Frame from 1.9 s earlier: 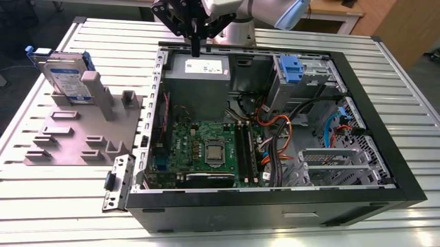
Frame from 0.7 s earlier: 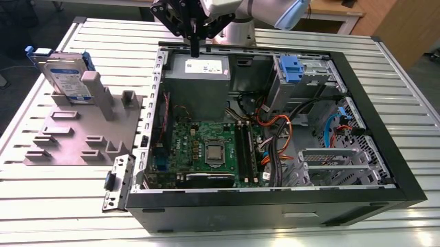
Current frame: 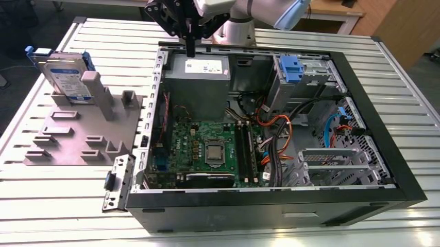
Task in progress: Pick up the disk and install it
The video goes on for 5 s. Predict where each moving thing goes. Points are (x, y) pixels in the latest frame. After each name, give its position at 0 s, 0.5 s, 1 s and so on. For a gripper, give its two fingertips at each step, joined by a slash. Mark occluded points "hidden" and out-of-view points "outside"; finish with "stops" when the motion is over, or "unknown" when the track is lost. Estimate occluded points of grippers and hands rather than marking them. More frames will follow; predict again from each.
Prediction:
gripper: (193, 55)/(193, 55) (193, 55)/(192, 55) (192, 55)/(192, 55) (192, 55)/(192, 55) (190, 55)/(189, 55) (187, 54)/(187, 54) (186, 54)/(185, 54) (182, 54)/(182, 54) (179, 53)/(179, 53) (178, 53)/(178, 52) (175, 52)/(175, 52)

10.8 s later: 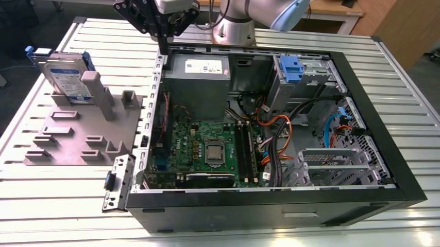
gripper: (167, 53)/(167, 53) (163, 53)/(163, 53) (163, 53)/(163, 53) (163, 53)/(162, 53) (159, 54)/(159, 54) (159, 54)/(159, 54) (157, 54)/(157, 54) (155, 54)/(154, 54) (154, 54)/(154, 54) (152, 54)/(152, 53) (150, 53)/(150, 53)

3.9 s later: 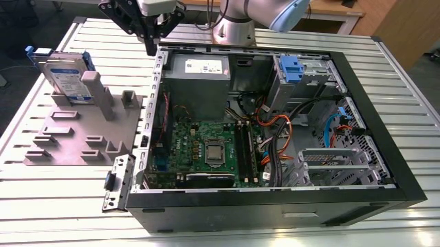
gripper: (155, 54)/(154, 54) (153, 54)/(153, 54) (151, 53)/(150, 53) (150, 53)/(149, 53) (149, 53)/(149, 53) (149, 53)/(149, 53) (149, 53)/(148, 53) (146, 53)/(146, 53) stops

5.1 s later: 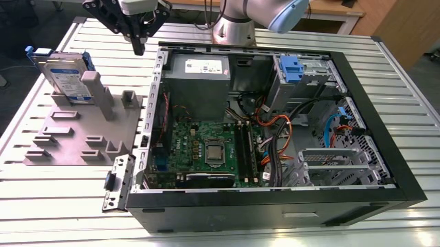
gripper: (143, 53)/(142, 53) (142, 53)/(142, 53) (141, 53)/(141, 53) (138, 52)/(138, 52) (134, 51)/(134, 50) (132, 50)/(131, 50) (131, 50)/(131, 50) (131, 50)/(131, 50) (128, 50)/(127, 50) (122, 50)/(122, 50) (119, 49)/(118, 49)

